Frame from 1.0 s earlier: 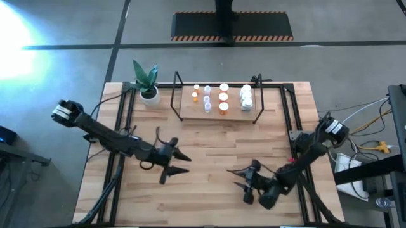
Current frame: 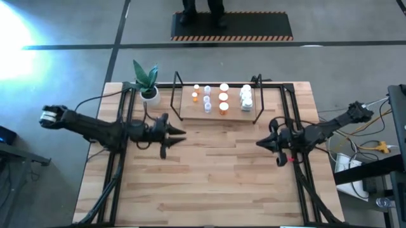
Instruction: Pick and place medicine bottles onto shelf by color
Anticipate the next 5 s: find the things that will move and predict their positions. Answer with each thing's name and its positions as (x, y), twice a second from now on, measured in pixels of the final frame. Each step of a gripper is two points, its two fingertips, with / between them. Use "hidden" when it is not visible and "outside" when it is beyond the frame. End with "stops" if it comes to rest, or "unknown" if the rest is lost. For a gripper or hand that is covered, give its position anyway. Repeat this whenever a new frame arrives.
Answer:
robot's left gripper: (186, 133)/(186, 138) (175, 116)/(175, 116) (163, 119)/(163, 119) (159, 123)/(159, 123) (160, 131)/(160, 131) (162, 133)/(162, 133) (162, 133)/(162, 133) (163, 134)/(163, 134) (164, 135)/(164, 135) (160, 131)/(160, 131) (161, 130)/(161, 130)
robot's right gripper: (255, 144)/(255, 144) (259, 143)/(259, 142) (259, 142)/(259, 142) (258, 142)/(258, 142) (258, 139)/(258, 139) (258, 131)/(258, 131) (255, 132)/(255, 132) (254, 129)/(254, 129) (254, 129)/(254, 129) (255, 129)/(255, 129) (255, 136)/(255, 136)

